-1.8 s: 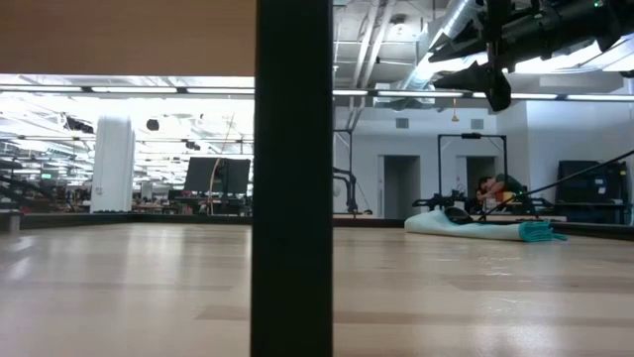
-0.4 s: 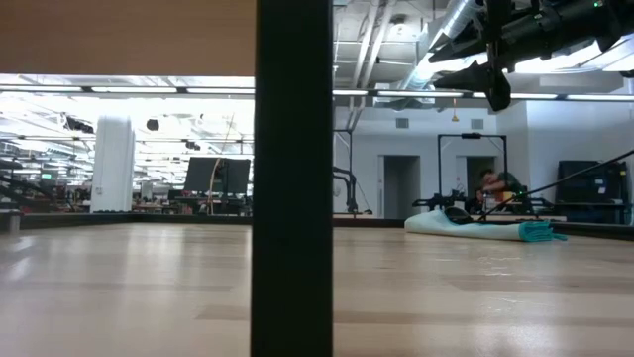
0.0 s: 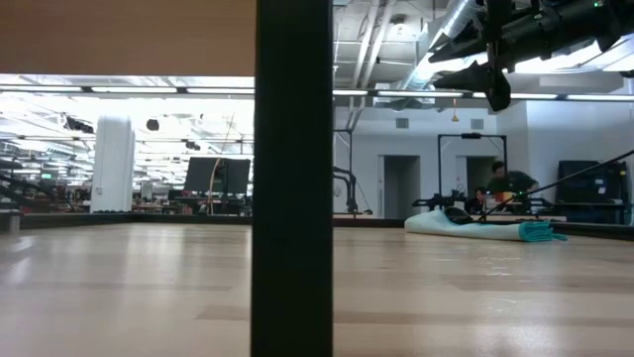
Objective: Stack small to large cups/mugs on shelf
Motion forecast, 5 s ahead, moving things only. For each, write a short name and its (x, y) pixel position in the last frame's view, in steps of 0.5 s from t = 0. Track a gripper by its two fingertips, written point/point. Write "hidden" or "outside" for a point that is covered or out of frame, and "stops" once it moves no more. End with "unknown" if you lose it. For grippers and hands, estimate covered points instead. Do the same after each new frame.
robot's left gripper: outside outside outside outside (176, 15)/outside (188, 76)/(184, 62) (189, 94)/(187, 80) (183, 95)/(181, 82) (181, 112)/(179, 101) stops
robot's right gripper: (429, 60)/(434, 84) (428, 59)/(433, 82) (427, 53)/(432, 77) (425, 38)/(429, 65) (425, 37)/(428, 63) (425, 37)/(428, 64) (426, 39)/(429, 66) (427, 40)/(429, 67) outside/(448, 11) outside/(557, 38) outside/(622, 65)

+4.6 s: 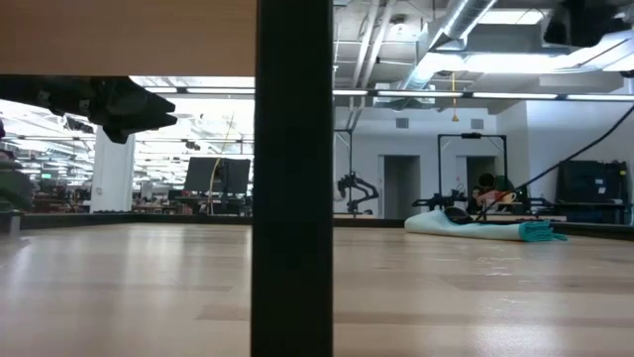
white mug: hidden hidden hidden hidden hidden hidden (506, 169) (387, 124) (331, 127) (322, 158) (326, 186)
robot's right gripper: (600, 5)/(577, 44) outside outside outside outside outside (490, 171)/(490, 172) (385, 121)/(385, 122) (328, 120)/(328, 120) (328, 157)/(327, 157) (322, 169)/(321, 170)

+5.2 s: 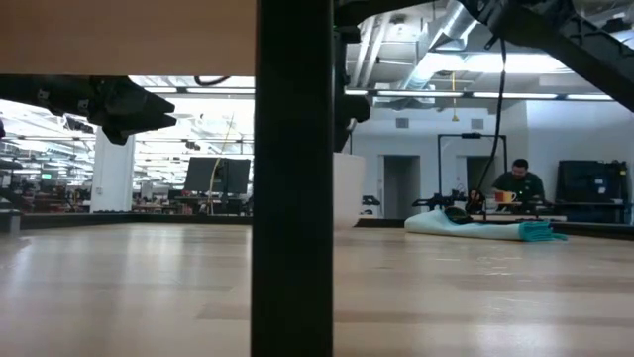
white mug: (328, 191) (328, 193) (322, 194) (319, 196) (316, 198) stops
robot's right gripper: (325, 178)/(325, 178) (325, 180)/(324, 180) (319, 180)/(318, 180) (312, 179)/(310, 179) (312, 179)/(310, 179) (321, 179)/(319, 180) (320, 164)/(315, 167) (313, 103)/(310, 108) (311, 1)/(314, 15) outside outside

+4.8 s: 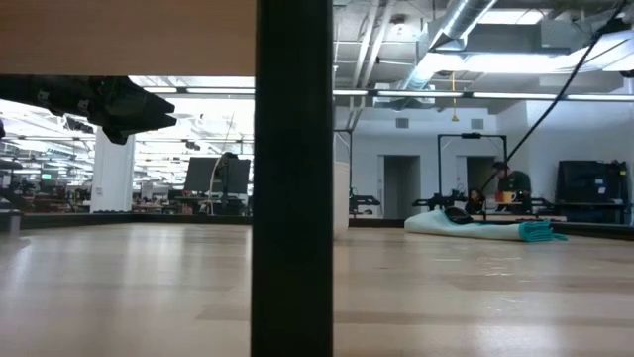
robot's left gripper: (179, 118)/(178, 107) (179, 118)/(178, 107) (179, 119)/(178, 108) (179, 119)/(179, 108) (179, 118)/(180, 107) (178, 119)/(181, 109) (177, 119)/(181, 110) (176, 120)/(181, 111) (182, 93)/(185, 79) (189, 64)/(191, 51) (231, 75)/(234, 66)
robot's right gripper: outside outside outside/(447, 13) (496, 20)/(493, 44) (502, 54)/(501, 75) (499, 74)/(500, 93) (489, 104)/(492, 121) (487, 113)/(492, 129) stops

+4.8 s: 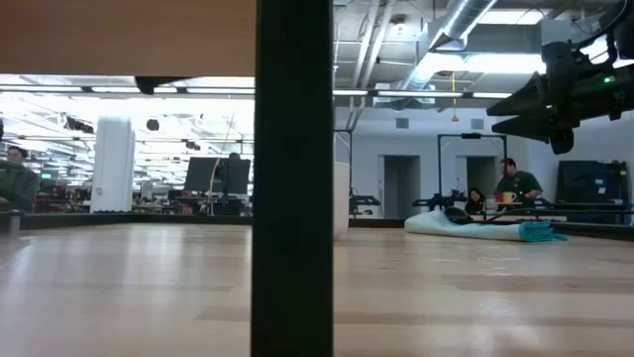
white mug: (313, 199) (313, 199) (313, 199) (313, 199) (313, 199) (311, 199) (304, 198) hidden hidden (298, 102) hidden
robot's left gripper: (209, 67)/(211, 56) (271, 65)/(274, 56) (304, 96)/(306, 90) (322, 135)/(319, 132) (318, 167)/(314, 167) (316, 183)/(312, 183) (313, 188)/(311, 188) (305, 189)/(305, 189) (310, 159)/(310, 159) (298, 78)/(298, 78) (238, 53)/(238, 53)

